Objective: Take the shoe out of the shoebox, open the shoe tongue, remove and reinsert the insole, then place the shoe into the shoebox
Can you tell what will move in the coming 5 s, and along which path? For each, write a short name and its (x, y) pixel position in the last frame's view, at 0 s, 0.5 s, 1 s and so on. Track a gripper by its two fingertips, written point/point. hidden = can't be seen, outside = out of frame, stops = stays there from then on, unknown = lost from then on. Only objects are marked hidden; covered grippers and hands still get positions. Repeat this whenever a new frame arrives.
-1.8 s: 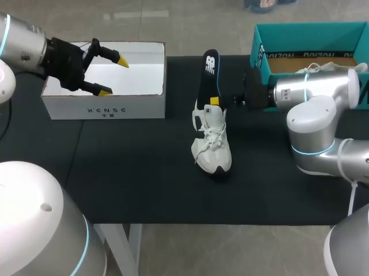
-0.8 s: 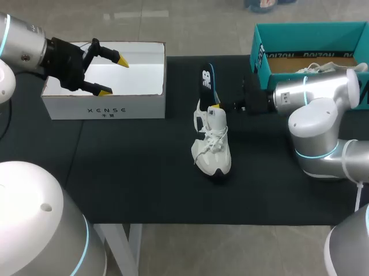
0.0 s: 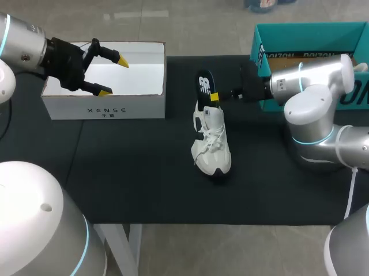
black insole with white logo: (209, 111) (210, 123) (210, 123) (211, 129) (211, 134) (211, 134) (211, 134) (211, 134) hidden hidden hidden
robot's right gripper: (211, 99)/(212, 99) (213, 114)/(214, 114) (213, 95)/(216, 95) (212, 105)/(213, 105) (212, 115)/(213, 115) (209, 107)/(217, 107) (210, 99)/(225, 97) (217, 95)/(222, 94) (212, 97)/(212, 97) (208, 104)/(208, 104) (209, 116)/(209, 116)

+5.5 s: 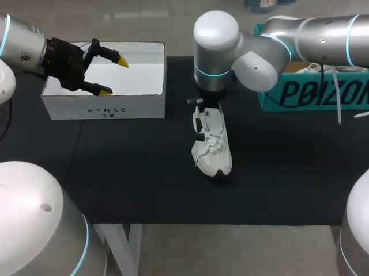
robot's right gripper: (210, 112)/(211, 112) (209, 118)/(209, 118) (210, 116)/(210, 116) (211, 118)/(211, 118) (211, 120)/(211, 120) (214, 110)/(214, 110) (215, 111)/(215, 111) (217, 112)/(217, 112) (208, 116)/(208, 116) (210, 120)/(212, 120) (200, 122)/(221, 119)

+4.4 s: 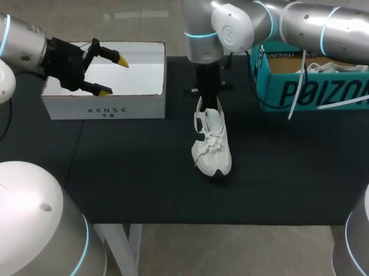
robot's right gripper: (211, 119)/(211, 119) (202, 122)/(219, 119) (197, 123)/(223, 119) (196, 126)/(223, 122) (196, 135)/(223, 130) (199, 134)/(221, 130) (212, 126)/(214, 126) (215, 123)/(216, 123) (204, 110)/(204, 110) (203, 112)/(203, 112) (214, 86)/(215, 85)

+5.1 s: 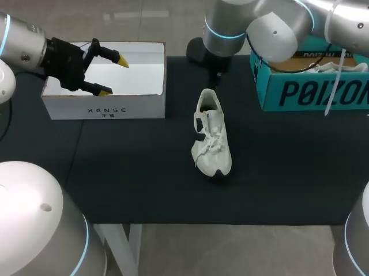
white sneaker: (212, 134) (212, 134) (212, 133) (213, 132) (210, 116) (207, 99) (209, 69) (220, 33) (224, 19) (225, 21) (250, 4)
robot's right gripper: (212, 85)/(214, 81) (209, 97)/(211, 80) (209, 105)/(209, 95) (211, 100)/(212, 97) (212, 73)/(213, 69) (214, 71)/(216, 67) (228, 33)/(231, 29) (256, 11)/(260, 8) (265, 7)/(270, 6) (268, 9)/(273, 7) outside

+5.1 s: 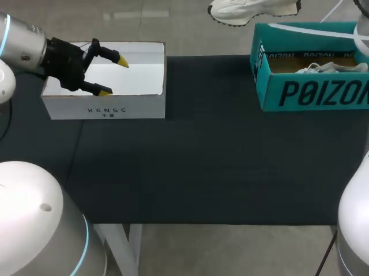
white sneaker: (255, 1) (271, 4) (287, 6) (300, 10) (307, 16) (313, 24) (315, 34) (314, 42) (314, 51) (314, 58) (315, 61)
robot's right gripper: outside outside (333, 3)/(338, 2) (343, 10)/(348, 10) (351, 14)/(355, 14) (356, 22)/(361, 22) (356, 32)/(360, 32) (354, 41)/(359, 41) (353, 50)/(358, 50) (353, 58)/(357, 58) (349, 59)/(359, 59)

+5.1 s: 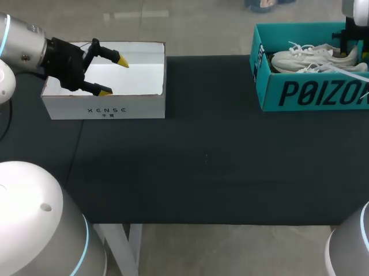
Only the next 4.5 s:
robot's left gripper: (127, 68)/(112, 91) (127, 68)/(112, 91) (127, 68)/(112, 91) (127, 68)/(112, 91) (127, 68)/(112, 91) (132, 63)/(118, 88) (136, 37)/(129, 66) (125, 21)/(128, 50) (113, 21)/(128, 44) (105, 16)/(129, 33)
robot's right gripper: (347, 57)/(361, 57) (345, 41)/outside (349, 37)/outside (359, 45)/outside (355, 72)/outside (359, 79)/outside (357, 84)/outside (355, 89)/outside (353, 92)/outside (354, 92)/outside

